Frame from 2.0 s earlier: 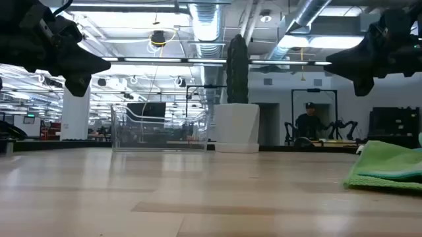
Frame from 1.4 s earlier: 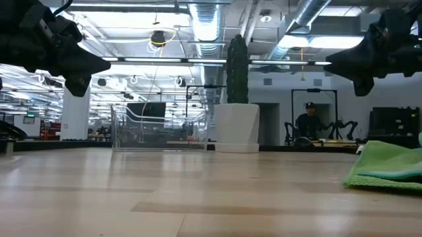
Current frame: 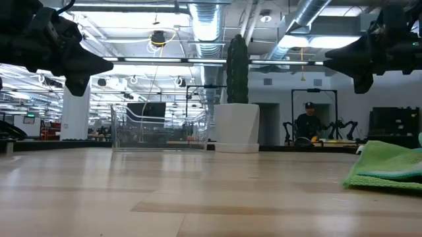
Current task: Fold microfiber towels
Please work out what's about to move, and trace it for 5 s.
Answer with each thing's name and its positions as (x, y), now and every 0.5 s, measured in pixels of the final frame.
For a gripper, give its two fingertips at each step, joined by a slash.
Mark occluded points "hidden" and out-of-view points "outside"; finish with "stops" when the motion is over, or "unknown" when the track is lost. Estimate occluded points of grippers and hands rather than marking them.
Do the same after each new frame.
robot's left gripper: (113, 68)/(113, 67) (114, 67)/(114, 66) (115, 70)/(115, 70) (117, 53)/(117, 53) (115, 26)/(109, 9) (114, 14)/outside outside outside stops
robot's right gripper: (325, 55)/(323, 64) (325, 54)/(323, 64) (325, 53)/(323, 63) (335, 13)/(331, 24) (331, 35)/(328, 46) (374, 30)/(363, 48) (381, 16)/(370, 37) outside outside outside/(421, 131) outside/(421, 137)

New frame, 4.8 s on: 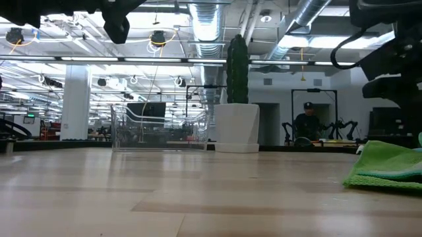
pale green towel with teal trim: (412, 168) (412, 168) (412, 168) (412, 168) (412, 168) (412, 167) (411, 148) (380, 136) (353, 133) (331, 135) (319, 135)
robot's left gripper: outside outside outside outside outside outside outside (168, 22)/outside (195, 36)/(185, 7) (231, 47)/(220, 15) (234, 47)/(211, 14)
robot's right gripper: outside outside/(418, 144) outside outside outside outside outside (332, 72)/(331, 73) (284, 51)/(284, 51) (262, 21)/(260, 22) (258, 13)/(257, 14)

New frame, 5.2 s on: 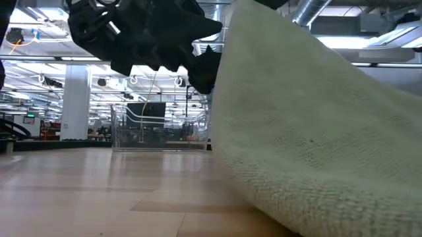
pale green towel with teal trim: (316, 134) (315, 135) (313, 136) (310, 136) (310, 136) (310, 136) (310, 136) (307, 137) (264, 172) (249, 175) (237, 176)
robot's left gripper: (239, 57)/(221, 30) (245, 45)/(223, 15) (241, 36)/(212, 2) (235, 54)/(205, 20) (230, 82)/(205, 56) (229, 91)/(217, 78) (225, 93)/(216, 86) (211, 103)/(210, 103) (74, 137)/(74, 137) (56, 131)/(56, 131) (66, 136)/(66, 136)
robot's right gripper: outside/(252, 1) outside (245, 3)/(243, 5) (245, 2)/(243, 5) (246, 1)/(244, 3) (246, 1)/(244, 3) (245, 0)/(244, 2) (245, 1)/(243, 4) (251, 66)/(242, 72) (262, 124)/(251, 124) (269, 160)/(258, 158)

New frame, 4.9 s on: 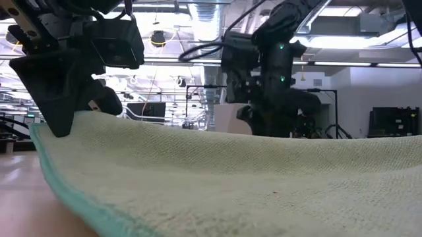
pale green towel with teal trim: (237, 176) (233, 176) (227, 164) (209, 134) (189, 111) (185, 99) (177, 82) (208, 82) (205, 105) (202, 128) (202, 138)
robot's left gripper: (63, 136)/(63, 136) (69, 137)/(69, 137) (78, 100)/(78, 100) (105, 29)/(105, 29) outside outside outside outside outside (93, 46)/(93, 46) (101, 55)/(101, 55)
robot's right gripper: (271, 158)/(260, 157) (265, 160)/(262, 160) (260, 89)/(259, 89) (272, 22)/(271, 22) outside outside outside outside outside (279, 49)/(279, 49) (285, 65)/(285, 64)

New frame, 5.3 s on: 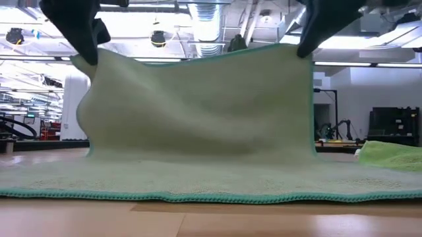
pale green towel with teal trim: (203, 140) (204, 137) (205, 141) (204, 152) (205, 156) (206, 165) (205, 171) stops
robot's left gripper: (92, 65)/(92, 65) (82, 58)/(82, 58) (78, 61)/(78, 61) (60, 90)/(60, 90) (55, 87)/(55, 87) (49, 81)/(36, 73) (50, 81)/(32, 70) (122, 62)/(114, 58) (145, 115)/(141, 113) (124, 140)/(122, 139) (112, 153)/(112, 153)
robot's right gripper: (302, 55)/(302, 54) (323, 59)/(322, 59) (337, 52)/(335, 52) (355, 96)/(351, 96) (385, 103)/(376, 103) (402, 106)/(386, 105) outside/(419, 106) (342, 115)/(326, 109) (268, 128)/(266, 126) (276, 154)/(276, 154) (274, 166)/(274, 166)

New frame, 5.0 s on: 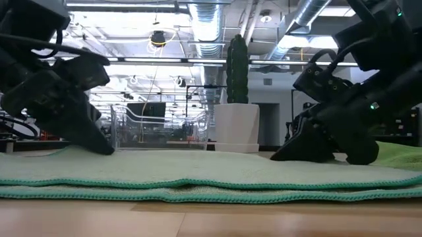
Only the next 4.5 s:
robot's left gripper: (112, 153)/(112, 153) (109, 156)/(109, 156) (110, 155)/(110, 155) (115, 142)/(115, 142) (111, 149)/(111, 149) (105, 159)/(105, 159) (109, 133)/(109, 133) (105, 164)/(105, 164) (101, 168)/(101, 168) (101, 166)/(101, 166)
robot's right gripper: (274, 166)/(274, 166) (251, 104)/(251, 104) (234, 156)/(235, 156) (238, 162)/(238, 162) (237, 162)/(238, 162) (237, 161)/(237, 161) (236, 160)/(236, 160) (236, 159)/(236, 159) (259, 121)/(259, 121) (284, 170)/(284, 170)

